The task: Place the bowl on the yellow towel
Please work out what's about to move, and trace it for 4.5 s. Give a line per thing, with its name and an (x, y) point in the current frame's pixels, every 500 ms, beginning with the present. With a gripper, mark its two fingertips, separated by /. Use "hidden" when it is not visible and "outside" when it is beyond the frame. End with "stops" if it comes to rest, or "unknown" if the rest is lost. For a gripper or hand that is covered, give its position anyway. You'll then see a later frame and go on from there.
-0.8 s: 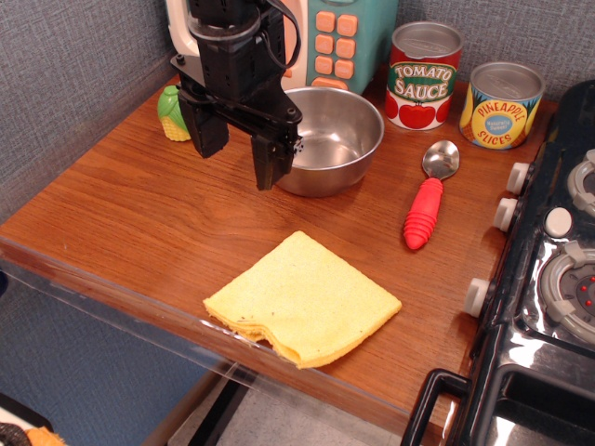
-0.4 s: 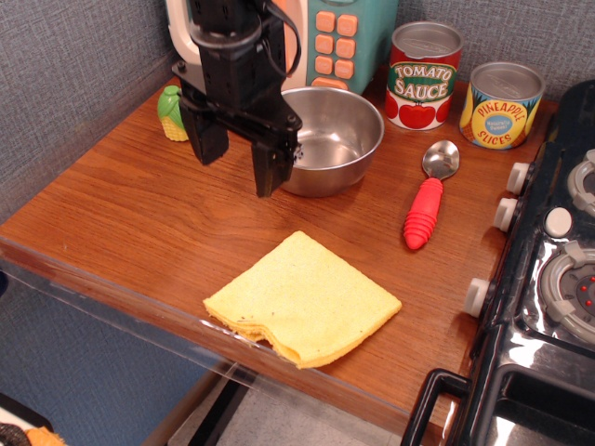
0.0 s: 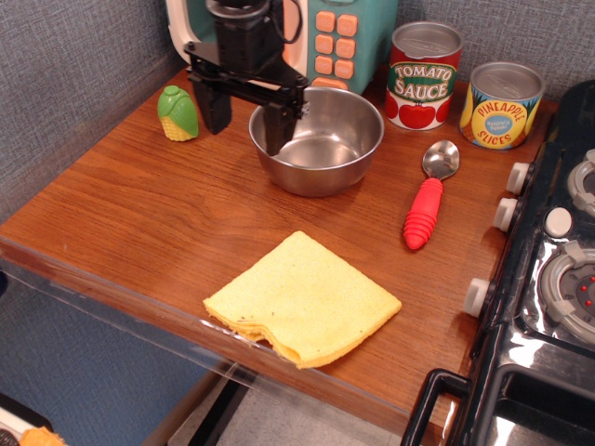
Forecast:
steel bowl: (317, 142) (317, 142) (317, 142) (336, 145) (356, 132) (337, 175) (308, 232) (297, 255) (284, 270) (282, 270)
black robot gripper: (218, 131)/(274, 153) (228, 132)/(282, 151) (243, 138)/(283, 151) (263, 141)/(277, 147) (275, 117)/(288, 128) (255, 151)/(269, 162) (227, 202)/(242, 212) (218, 222)/(236, 233) (200, 205)/(240, 226) (176, 121)/(232, 147)

